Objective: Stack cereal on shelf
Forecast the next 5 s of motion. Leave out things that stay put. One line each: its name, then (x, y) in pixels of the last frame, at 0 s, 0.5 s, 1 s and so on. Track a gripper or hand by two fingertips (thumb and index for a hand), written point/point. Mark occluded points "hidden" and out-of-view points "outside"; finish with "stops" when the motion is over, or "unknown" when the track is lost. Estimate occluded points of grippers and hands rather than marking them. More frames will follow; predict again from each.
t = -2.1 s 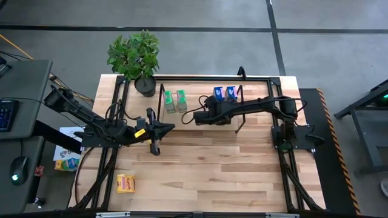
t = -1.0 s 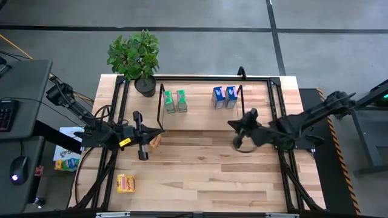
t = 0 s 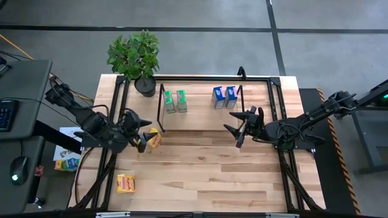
yellow cereal box: (153, 139) (153, 139) (153, 139) (153, 139) (153, 139) (175, 142) (193, 134) (198, 123) (200, 117) stops
robot's left gripper: (153, 122)/(158, 132) (149, 125)/(157, 133) (148, 132)/(157, 139) (148, 135)/(156, 142) (150, 137)/(153, 140) (172, 152)/(174, 156) (191, 126)/(193, 131) (195, 118)/(195, 123) (200, 116)/(200, 121) stops

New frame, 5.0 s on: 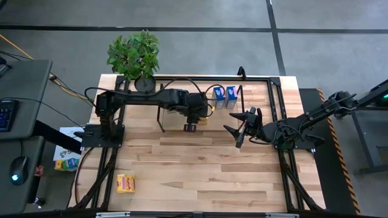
robot's left gripper: (199, 114)/(199, 119) (200, 115)/(199, 120) (200, 113)/(199, 122) (201, 107)/(200, 117) (181, 113)/(184, 123) (137, 159)/(145, 164) (118, 183)/(128, 187) stops

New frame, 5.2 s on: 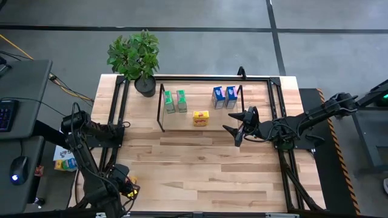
yellow cereal box: (127, 183) (157, 162) (192, 111) (196, 96) (196, 98) (199, 103) (200, 106) stops
robot's left gripper: (120, 181)/(128, 184) (146, 166)/(150, 170) (185, 101)/(188, 106) (194, 88)/(196, 94) (198, 90)/(198, 96) (198, 98)/(198, 103) (198, 102)/(198, 107) (199, 104)/(199, 108) (199, 103)/(199, 110) (200, 101)/(200, 109) (196, 89)/(197, 98)

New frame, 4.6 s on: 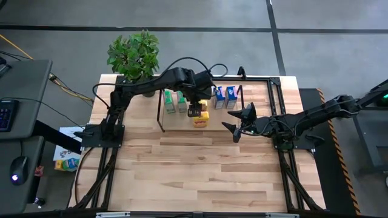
robot's left gripper: (200, 100)/(200, 108) (196, 88)/(196, 97) (191, 98)/(191, 108) (163, 116)/(163, 127) (153, 126)/(153, 130) (155, 129)/(155, 129) (156, 125)/(156, 126) (156, 125)/(156, 126) (156, 125)/(156, 126) (155, 127)/(155, 128) (152, 125)/(152, 125)
robot's right gripper: (222, 122)/(227, 113) (222, 122)/(227, 113) (222, 122)/(227, 112) (221, 123)/(225, 112) (229, 121)/(232, 110) (237, 126)/(239, 115) (238, 133)/(238, 132) (244, 129)/(244, 128) (243, 131)/(243, 131) (246, 128)/(246, 128) (245, 127)/(245, 127)

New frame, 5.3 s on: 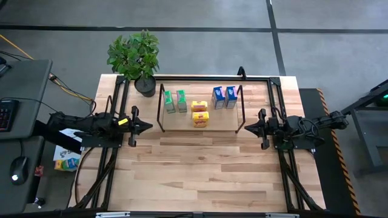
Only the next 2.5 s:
human hand: outside outside outside (0, 205)/(1, 193) (2, 183)/(13, 165) (2, 179)/(15, 159)

